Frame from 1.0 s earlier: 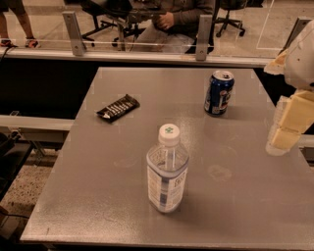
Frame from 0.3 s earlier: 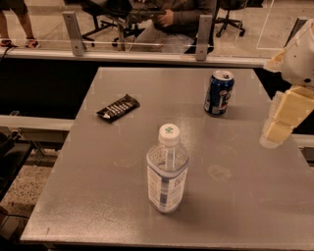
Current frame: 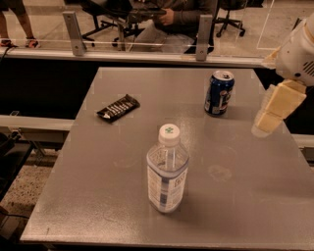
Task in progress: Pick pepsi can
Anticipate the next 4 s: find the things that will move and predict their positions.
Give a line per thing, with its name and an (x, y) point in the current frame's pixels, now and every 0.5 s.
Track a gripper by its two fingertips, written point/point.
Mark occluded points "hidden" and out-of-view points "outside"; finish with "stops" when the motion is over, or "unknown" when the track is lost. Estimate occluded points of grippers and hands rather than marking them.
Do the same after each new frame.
blue Pepsi can: (219, 93) (219, 93) (219, 93) (219, 93) (219, 93) (219, 93) (218, 94) (218, 89) (215, 77)
robot gripper: (258, 133)/(263, 64) (248, 118)/(259, 59) (238, 103)/(254, 55) (227, 103)/(244, 60) (216, 103)/(234, 64) (213, 103)/(227, 70) (210, 99)/(219, 78) (210, 93)/(219, 73) (210, 80)/(217, 60)

